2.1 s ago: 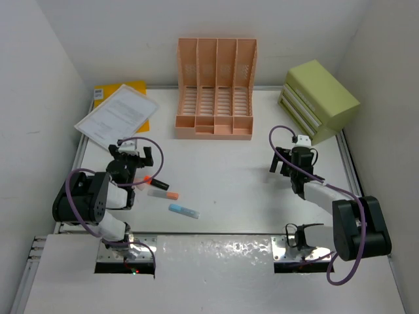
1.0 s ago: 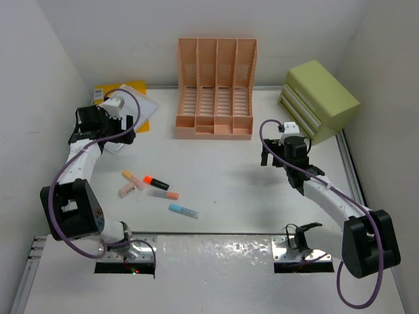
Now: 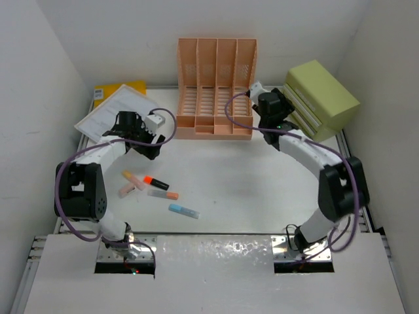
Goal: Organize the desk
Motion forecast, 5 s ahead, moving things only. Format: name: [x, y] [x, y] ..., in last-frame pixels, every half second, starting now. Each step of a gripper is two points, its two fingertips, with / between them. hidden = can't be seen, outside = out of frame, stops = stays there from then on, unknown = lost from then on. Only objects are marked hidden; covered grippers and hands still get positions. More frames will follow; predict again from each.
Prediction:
green top drawer: [316, 101] [316, 101] [316, 101] [316, 101] [316, 101] [316, 102] [311, 104] [302, 108] [299, 109] stops
robot's left gripper: [145, 143]/[159, 153] [145, 143]/[159, 153] [146, 147]/[160, 157] [146, 144]/[160, 154] [146, 144]/[160, 154] [146, 144]/[160, 154] [146, 144]/[160, 154] [147, 144]/[161, 154] [146, 144]/[161, 155] [135, 145]/[152, 154] [123, 147]/[141, 154]
robot's right gripper: [278, 110]/[290, 102] [294, 98]/[300, 88] [295, 110]/[300, 101] [300, 112]/[304, 103] [303, 111]/[306, 105] [305, 107]/[305, 106] [298, 110]/[299, 108] [283, 114]/[284, 113] [276, 119]/[282, 106] [231, 114]/[251, 99] [187, 216]/[191, 197]

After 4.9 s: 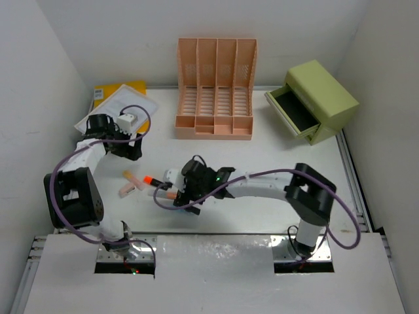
blue highlighter: [184, 211] [183, 209] [193, 196] hidden hidden hidden [295, 114] hidden hidden hidden hidden
black highlighter with orange cap: [156, 183] [156, 183] [156, 183] [156, 183] [156, 183] [156, 183] [157, 180] [161, 172] [172, 149] [174, 128] [174, 128]
robot's left gripper: [124, 147]/[142, 154] [121, 150]/[140, 157] [121, 150]/[140, 157] [130, 153]/[146, 163] [149, 160]/[156, 176] [152, 173]/[153, 186] [155, 175]/[155, 185] [158, 172]/[159, 176] [169, 141]/[172, 145] [171, 130]/[175, 135] [171, 131]/[174, 135]
robot's right gripper: [187, 208]/[192, 188] [187, 210]/[187, 208] [199, 189]/[199, 186] [279, 94]/[282, 92] [296, 106]/[300, 104] [290, 105]/[305, 97] [287, 97]/[304, 90] [275, 99]/[291, 93] [224, 109]/[237, 105] [182, 119]/[192, 117] [175, 124]/[179, 123]

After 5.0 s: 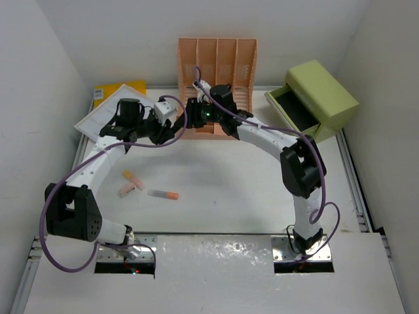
black highlighter with orange cap: [174, 128] [208, 118] hidden hidden [295, 120] stops
grey highlighter with orange cap: [163, 194] [163, 194] [163, 194] [163, 194] [163, 194] [171, 177] [181, 154] [186, 143] [186, 141] stops
robot's left gripper: [171, 131]/[175, 135] [166, 129]/[178, 146] [160, 140]/[170, 158] [158, 155]/[164, 175] [158, 180]/[158, 197] [160, 187]/[160, 197] [172, 178]/[173, 182] [182, 146]/[185, 150] [182, 146]/[184, 149] [178, 143]/[181, 146] [178, 143]/[180, 146]
robot's right gripper: [175, 124]/[180, 123] [195, 121]/[196, 120] [285, 73]/[286, 73] [290, 104]/[300, 96] [279, 103]/[300, 91] [270, 96]/[296, 87] [242, 117]/[261, 113] [195, 136]/[206, 132] [187, 132]/[192, 131] [188, 137]/[189, 137] [185, 138]/[191, 136]

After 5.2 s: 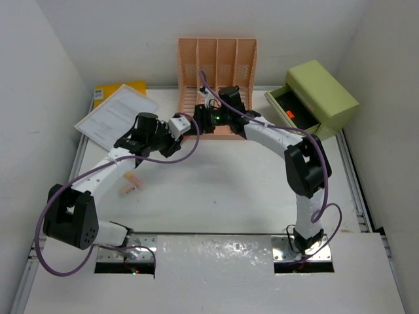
grey highlighter with orange cap: [185, 139] [190, 137] [211, 128] hidden hidden hidden hidden [293, 110] stops
pink highlighter with yellow cap: [134, 180] [134, 180] [134, 180] [134, 180] [134, 180] [134, 180] [134, 180] [134, 180] [134, 180] [135, 178] [148, 165]
robot's left gripper: [178, 143]/[181, 147] [177, 142]/[181, 148] [165, 130]/[181, 147] [145, 145]/[162, 160] [147, 147]/[163, 162] [147, 150]/[162, 166] [122, 158]/[132, 178] [143, 167]/[146, 186] [139, 176]/[141, 194] [140, 178]/[141, 186] [157, 160]/[159, 163]
robot's right gripper: [183, 134]/[188, 132] [184, 135]/[186, 134] [229, 110]/[232, 110] [284, 88]/[288, 86] [290, 106]/[299, 101] [284, 98]/[299, 90] [262, 103]/[282, 93] [246, 127]/[264, 116] [243, 126]/[261, 115] [242, 127]/[259, 116] [239, 133]/[257, 124]

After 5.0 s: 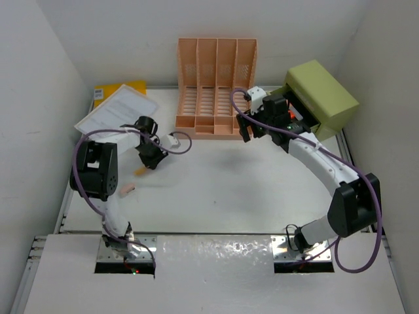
pink highlighter with yellow cap: [147, 167] [162, 132] [166, 124] [167, 129] [168, 133] hidden hidden hidden hidden hidden hidden
robot's left gripper: [153, 165]/[155, 168] [170, 132]/[172, 133] [168, 118]/[171, 119] [169, 124]/[171, 125] [161, 124]/[174, 130] [146, 120]/[164, 127] [145, 127]/[163, 135] [146, 129]/[164, 136] [147, 130]/[164, 138] stops
robot's right gripper: [240, 132]/[258, 122] [202, 140]/[216, 131] [168, 150]/[178, 144] [161, 138]/[168, 134] [168, 140]/[170, 139] [263, 95]/[266, 93] [293, 111]/[297, 108] [292, 110]/[304, 99] [271, 120]/[272, 120] [275, 119]/[276, 119] [282, 115]/[283, 114]

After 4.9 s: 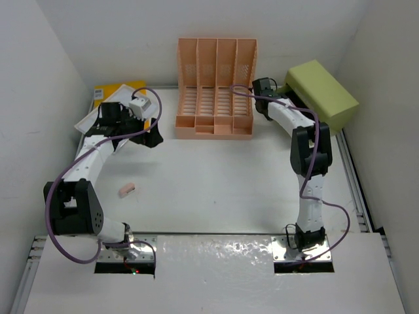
green top drawer: [301, 109] [311, 104] [313, 103] [314, 102] stops
robot's right gripper: [280, 115]/[281, 114] [295, 112]/[296, 111] [298, 110]/[298, 110] [299, 109]/[300, 109] [305, 110]/[305, 110] [300, 119]/[301, 118] [294, 121]/[302, 114] [298, 118]/[305, 111] [297, 120]/[304, 113] [297, 121]/[303, 115] [300, 117]/[303, 112]

